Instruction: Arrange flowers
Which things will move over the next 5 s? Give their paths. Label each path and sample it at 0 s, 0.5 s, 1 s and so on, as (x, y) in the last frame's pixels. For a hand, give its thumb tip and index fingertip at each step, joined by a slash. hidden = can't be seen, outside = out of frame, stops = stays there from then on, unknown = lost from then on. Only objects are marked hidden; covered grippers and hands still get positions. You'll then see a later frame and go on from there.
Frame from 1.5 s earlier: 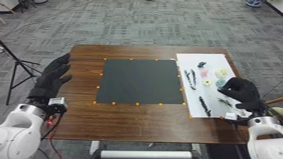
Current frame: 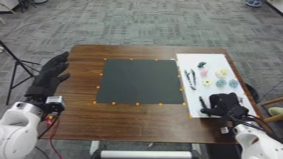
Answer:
single green sprig: (205, 106) (205, 106) hidden (176, 98) (164, 90) hidden hidden hidden hidden hidden hidden
left: (70, 75)/(69, 64) (69, 74)/(68, 63) (68, 74)/(67, 63) (58, 73)/(57, 62) (58, 71)/(56, 60) (69, 67)/(70, 55) (76, 60)/(77, 49) (63, 73)/(63, 63) (70, 70)/(71, 59) (81, 62)/(82, 51) (98, 41)/(99, 29)
right: (201, 110)/(211, 102) (201, 110)/(208, 103) (198, 110)/(201, 103) (184, 100)/(187, 94) (154, 82)/(158, 77) (121, 78)/(125, 72) (120, 91)/(124, 85) (116, 92)/(121, 85) (114, 92)/(118, 86) stops

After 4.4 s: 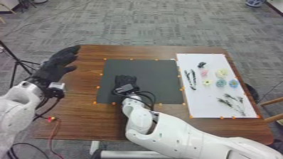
left: (76, 67)/(77, 57) (99, 42)/(100, 31) (96, 33)/(97, 21) (91, 26)/(91, 13) (83, 34)/(84, 20) (87, 35)/(88, 22) (88, 34)/(89, 20) (75, 34)/(76, 21) (70, 54)/(69, 42) (65, 74)/(63, 62) (63, 74)/(61, 62)
right: (112, 92)/(116, 86) (112, 92)/(116, 86) (112, 93)/(116, 86) (113, 95)/(117, 88) (118, 98)/(121, 90) (115, 96)/(118, 89) (113, 95)/(117, 88) (122, 83)/(126, 76) (174, 88)/(184, 81) (227, 93)/(241, 87) (237, 106)/(250, 99)

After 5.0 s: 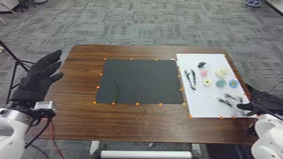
branching leafy green sprig: (233, 104) (232, 105) (232, 105) (230, 106) (230, 106) (227, 104) (218, 98) (180, 82) (140, 88) (127, 90) (131, 88)
left: (63, 74)/(61, 62) (61, 74)/(60, 62) (60, 73)/(58, 61) (56, 72)/(54, 60) (56, 69)/(54, 57) (56, 70)/(55, 58) (56, 69)/(54, 57) (54, 61)/(53, 49) (58, 58)/(57, 46) (51, 68)/(48, 56) (52, 71)/(49, 59)
right: (237, 106)/(250, 99) (233, 108)/(241, 103) (234, 109)/(241, 104) (236, 106)/(237, 94) (243, 90)/(245, 86) (233, 98)/(238, 94) (219, 101)/(225, 96) (182, 85)/(188, 81) (142, 87)/(147, 83) (128, 90)/(134, 86) (132, 87)/(137, 83)

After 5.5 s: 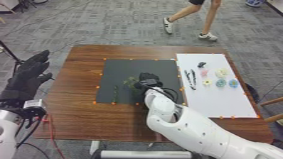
branching leafy green sprig: (134, 85) (135, 88) (136, 92) stops
right: (135, 85)/(140, 81) (137, 80)/(143, 75) (139, 75)/(147, 70) (141, 81)/(146, 75) (142, 90)/(144, 84) (144, 99)/(142, 93) (143, 98)/(142, 91) (157, 80)/(164, 76) (193, 83)/(207, 77) (189, 84)/(203, 78) (186, 84)/(198, 78)

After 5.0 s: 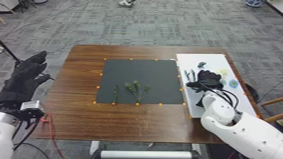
forked dark green sprig: (191, 79) (187, 80) (184, 80) (184, 81) (184, 81) (184, 81) (181, 82) (173, 89) (162, 91) stops
right: (186, 84)/(198, 78) (183, 85)/(190, 79) (180, 86)/(185, 80) (179, 87)/(188, 80) (177, 88)/(191, 80) (176, 87)/(188, 78) (177, 83)/(179, 76) (170, 91)/(173, 84) (159, 94)/(162, 86) stops

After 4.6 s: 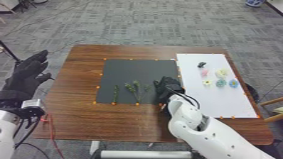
small yellow flower with dark centre: (207, 83) (207, 83) (207, 83) (207, 83) (207, 83) hidden (207, 82) hidden hidden (118, 68) (108, 80)
left: (51, 75)/(48, 63) (51, 75)/(48, 63) (51, 75)/(48, 63) (51, 75)/(48, 63) (51, 75)/(48, 63) (49, 75)/(46, 63) (46, 74)/(42, 62) (44, 73)/(41, 61) (40, 74)/(36, 61) (36, 74)/(32, 62) (58, 64)/(57, 52)
right: (157, 93)/(160, 85) (158, 94)/(161, 86) (158, 94)/(161, 87) (157, 93)/(163, 86) (155, 91)/(165, 85) (193, 80)/(198, 68) (207, 89)/(205, 77) (199, 86)/(196, 76) (163, 79)/(160, 69) (128, 72)/(123, 62) (110, 83)/(104, 73)

